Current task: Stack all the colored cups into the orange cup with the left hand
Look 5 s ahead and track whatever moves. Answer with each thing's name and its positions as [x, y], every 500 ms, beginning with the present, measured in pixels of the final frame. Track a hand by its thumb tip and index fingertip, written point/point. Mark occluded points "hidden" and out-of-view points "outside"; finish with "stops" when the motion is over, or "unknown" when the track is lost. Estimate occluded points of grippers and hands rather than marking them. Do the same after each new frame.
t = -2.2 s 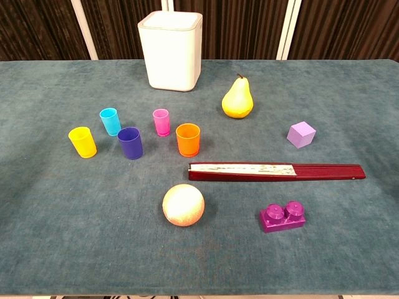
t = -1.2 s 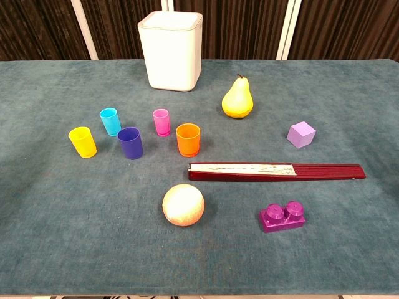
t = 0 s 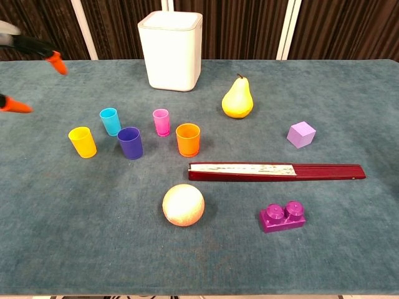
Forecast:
dark blue cup: [130, 143] [130, 143] [130, 143] [130, 143] [130, 143] [131, 141] [133, 137] [164, 107] [183, 102] [187, 112] [189, 118]
robot hand with orange fingertips: [31, 110]/[65, 73] [88, 131]/[112, 103] [107, 140]/[128, 113] [116, 146]/[134, 120] [121, 148]/[136, 127] [126, 145]/[138, 126] [129, 140]/[140, 123] [159, 111]/[170, 91] [179, 106]/[189, 84] [185, 117]/[193, 96] [186, 124]/[195, 103]

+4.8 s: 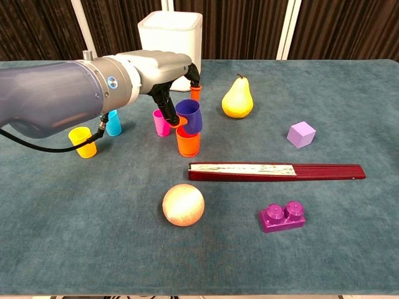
dark blue cup: [189, 116] [188, 121] [185, 128] [190, 139] stops
robot hand with orange fingertips: [186, 121]/[195, 101] [185, 127]/[194, 107] [180, 131]/[192, 107] [162, 124]/[185, 84] [82, 109]/[110, 75] [52, 122]/[80, 94] [64, 140]/[88, 116] [73, 144]/[93, 124] [73, 143]/[89, 125] [72, 141]/[86, 127] [76, 138]/[89, 124]

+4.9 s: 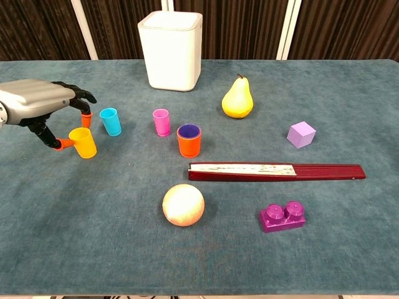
yellow cup: [83, 143] [99, 124] [153, 90] [170, 100] [182, 111] [183, 116] [183, 121] [186, 132] [188, 138] stops
robot hand with orange fingertips: [74, 142]/[86, 128] [88, 124]/[101, 108] [143, 89]/[154, 71] [161, 100]/[172, 82] [174, 110]/[184, 93] [174, 115]/[185, 99] [175, 121]/[185, 105] [171, 124]/[190, 94] [143, 107]/[165, 68] [106, 106]/[124, 75] [91, 117]/[109, 92]

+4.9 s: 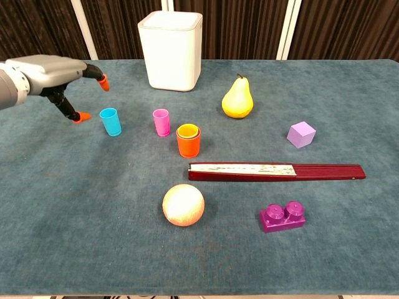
light blue cup: [111, 121] [111, 121] [111, 121] [111, 121] [111, 121] [111, 122] [121, 111] [157, 88] [176, 100] [180, 113] [184, 126]
robot hand with orange fingertips: [90, 116]/[107, 90] [98, 123]/[114, 98] [105, 128]/[119, 106] [109, 127]/[121, 111] [107, 124]/[117, 109] [108, 123]/[116, 111] [118, 113]/[126, 100] [153, 89]/[163, 75] [173, 101]/[183, 87] [178, 115]/[188, 101] [175, 125]/[192, 100]

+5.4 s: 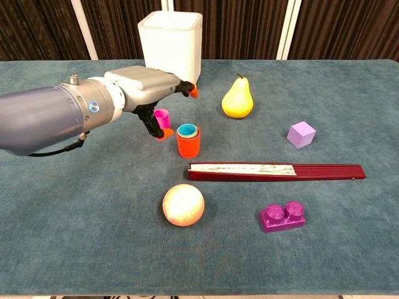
pink cup: [161, 122] [161, 122] [161, 122] [161, 122] [161, 122] [161, 122] [163, 121] [184, 104] [188, 95] [178, 101] [181, 116]
robot hand with orange fingertips: [172, 132]/[196, 97] [161, 118]/[181, 82] [152, 116]/[164, 94] [153, 121]/[162, 103] [156, 126]/[165, 110] [158, 126]/[167, 112] [160, 123]/[168, 110] [180, 106]/[188, 92] [184, 97]/[193, 82] [174, 103]/[183, 89] [177, 118]/[186, 105]

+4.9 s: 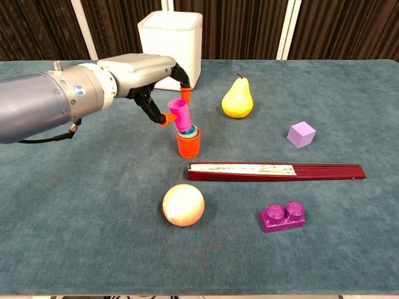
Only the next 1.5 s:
pink cup: [180, 115] [184, 120] [186, 130] [188, 136]
robot hand with orange fingertips: [176, 116]/[185, 103] [179, 124]/[189, 110] [180, 121]/[199, 90] [113, 89]/[134, 36]

